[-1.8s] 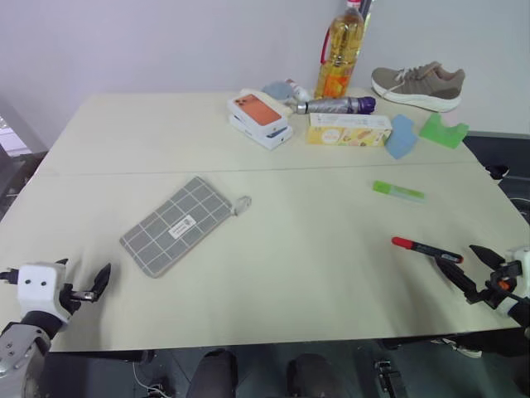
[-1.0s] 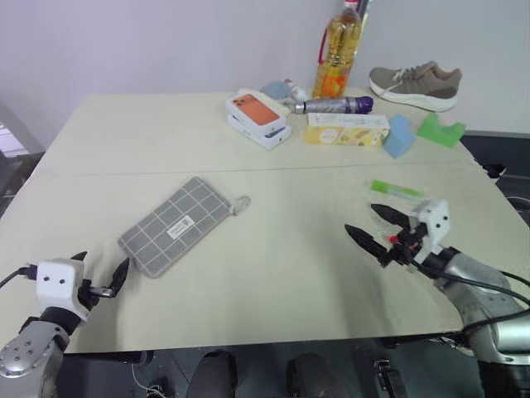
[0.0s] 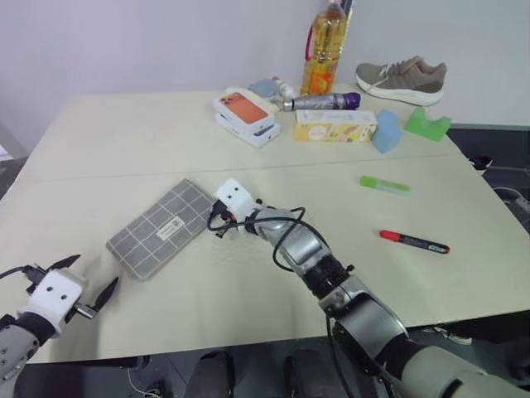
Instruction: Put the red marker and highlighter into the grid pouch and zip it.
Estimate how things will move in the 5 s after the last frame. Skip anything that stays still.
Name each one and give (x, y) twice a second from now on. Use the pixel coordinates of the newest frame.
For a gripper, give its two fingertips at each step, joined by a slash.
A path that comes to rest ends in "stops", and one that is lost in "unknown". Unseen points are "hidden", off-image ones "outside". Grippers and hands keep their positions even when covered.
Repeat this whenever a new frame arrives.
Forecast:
gray grid pouch: (163, 229) (162, 229) (163, 230) (200, 220) (236, 211) (260, 204) (271, 202) (282, 199) (297, 196) (301, 193) (297, 200)
red and black marker: (414, 241) (412, 240) (414, 240) hidden hidden hidden hidden (426, 244) (429, 245) hidden (429, 246)
green highlighter: (386, 185) (383, 184) (384, 184) (385, 183) (386, 183) (388, 183) (392, 184) (396, 185) (400, 187) stops
left gripper: (80, 255)/(118, 277) (94, 244)/(123, 274) (132, 227)/(146, 264) (172, 225)/(179, 250) (211, 222)/(213, 237) (236, 218)/(235, 227) (249, 215)/(248, 224) (262, 213)/(261, 221) (275, 206)/(275, 214) (280, 205)/(280, 213) (275, 211)/(274, 218)
right gripper: (214, 207)/(219, 203) (212, 206)/(217, 202) (208, 207)/(213, 203) (242, 210)/(253, 196) (275, 212)/(294, 189) (289, 218)/(307, 195) (284, 219)/(295, 204) (278, 219)/(284, 214) (267, 232)/(275, 221) (292, 243)/(298, 219) (379, 244)/(388, 232)

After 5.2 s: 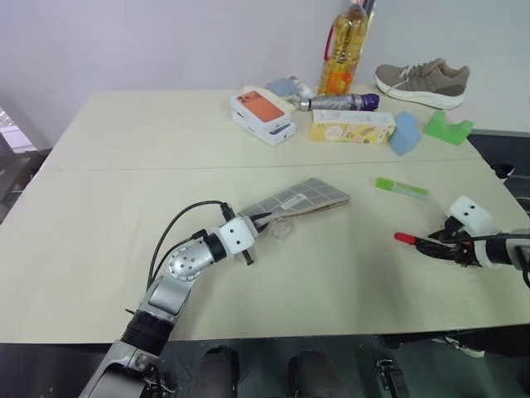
gray grid pouch: (295, 202) (292, 198) (295, 196) (302, 205) (307, 217) (303, 210) (290, 196) stops
red and black marker: (429, 246) (385, 215) (365, 206) (359, 213) (352, 225) hidden hidden hidden hidden hidden hidden
green highlighter: (402, 188) (401, 187) (402, 187) (402, 187) (401, 187) (401, 187) (400, 187) (399, 188) (396, 191) (390, 193) (390, 194)
left gripper: (272, 213)/(272, 221) (267, 209)/(267, 217) (269, 207)/(269, 216) (277, 216)/(276, 224) (287, 225)/(285, 232) (283, 219)/(282, 226) (269, 209)/(268, 216) stops
right gripper: (414, 245)/(424, 237) (374, 215)/(380, 208) (355, 206)/(360, 199) (351, 214)/(354, 207) (330, 229)/(332, 219) (335, 218)/(348, 198) (376, 193)/(398, 171) (379, 190)/(393, 172) (380, 201)/(397, 180) (378, 214)/(399, 194) (387, 202)/(402, 182)

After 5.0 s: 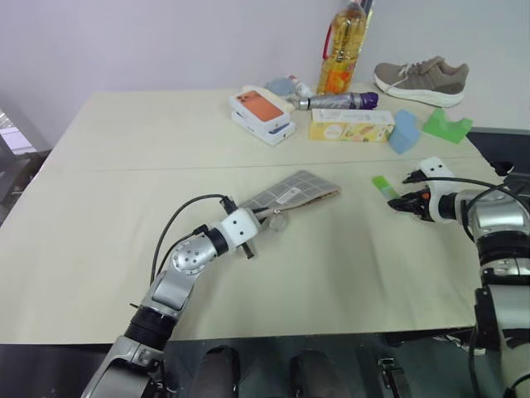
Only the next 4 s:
gray grid pouch: (288, 195) (283, 190) (294, 196) (302, 209) (307, 208) (312, 179) (310, 176) (304, 182) (298, 189)
green highlighter: (390, 194) (370, 197) (355, 206) (343, 215) (325, 214) hidden hidden hidden hidden
left gripper: (269, 207)/(269, 216) (262, 203)/(262, 211) (270, 207)/(269, 214) (279, 220)/(277, 227) (281, 219)/(280, 227) (280, 194)/(283, 199) (277, 188)/(282, 193) (271, 193)/(275, 199) (264, 199)/(269, 205)
right gripper: (387, 202)/(402, 182) (374, 210)/(383, 196) (359, 218)/(368, 204) (349, 224)/(355, 209) (340, 237)/(336, 202) (311, 231)/(323, 196) (306, 210)/(324, 188) (337, 195)/(348, 182) (367, 181)/(371, 176)

